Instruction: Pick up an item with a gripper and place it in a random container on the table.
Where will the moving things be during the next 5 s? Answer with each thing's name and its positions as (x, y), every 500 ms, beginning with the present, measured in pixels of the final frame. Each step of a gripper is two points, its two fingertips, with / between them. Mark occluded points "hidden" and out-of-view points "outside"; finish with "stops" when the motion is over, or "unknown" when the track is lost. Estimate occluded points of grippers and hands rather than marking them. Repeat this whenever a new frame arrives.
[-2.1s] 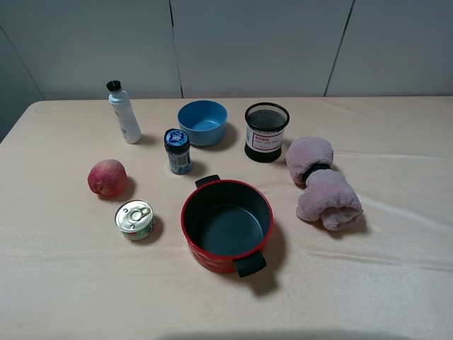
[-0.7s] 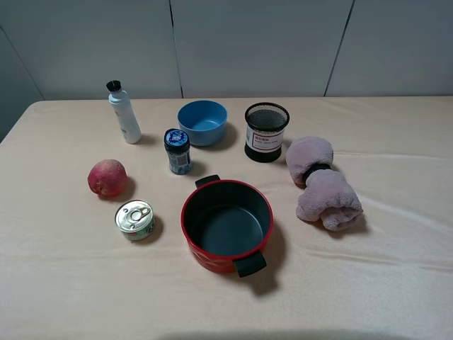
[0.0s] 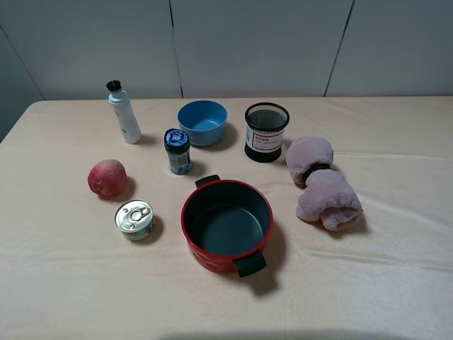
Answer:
black robot gripper: outside outside outside (22, 157)/(24, 151) (98, 133)/(101, 126) (183, 117)/(187, 112) (251, 124)/(257, 119) (283, 142)/(298, 127) (297, 156)/(330, 120) (297, 178)/(339, 139) (295, 195)/(338, 156)

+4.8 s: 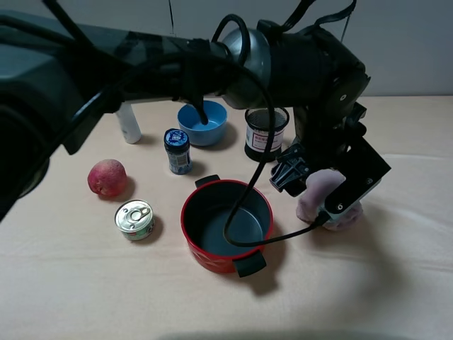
rolled pink towel: (323, 184) (323, 184) (323, 184) (324, 184) (324, 184) (326, 181) (333, 155) (341, 124) (339, 102) (319, 111) (293, 142)
black robot gripper: (296, 189)/(338, 151) (295, 204)/(338, 164) (297, 207)/(338, 168) (302, 205)/(337, 172) (310, 198)/(335, 176) (315, 193)/(337, 174) (322, 171)/(342, 149) (331, 143)/(345, 117) (337, 126)/(338, 98) (322, 137)/(312, 110) (294, 163)/(280, 140)

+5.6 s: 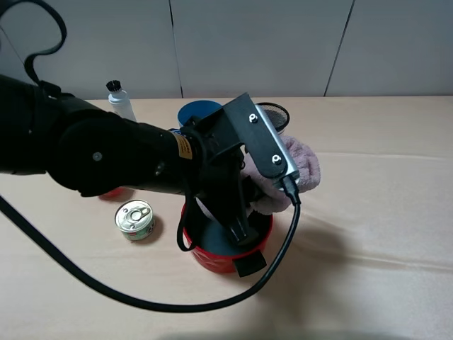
rolled pink towel: (260, 181) (246, 202) (243, 206) (244, 207) (245, 211) stops
black robot gripper: (258, 196)/(239, 177) (243, 215)/(225, 196) (240, 220)/(222, 200) (243, 221)/(222, 197) (255, 228)/(221, 183) (261, 232)/(219, 176) (265, 222)/(218, 166) (264, 207)/(213, 148) (247, 219)/(193, 152) (198, 243)/(152, 172) (91, 247)/(59, 191)

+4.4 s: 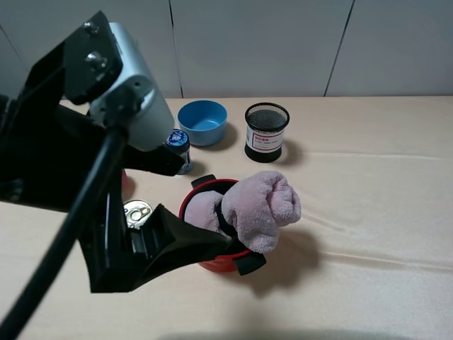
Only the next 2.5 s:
black robot gripper: (231, 243)/(180, 166) (114, 244)/(81, 188) (35, 253)/(6, 198) outside outside outside

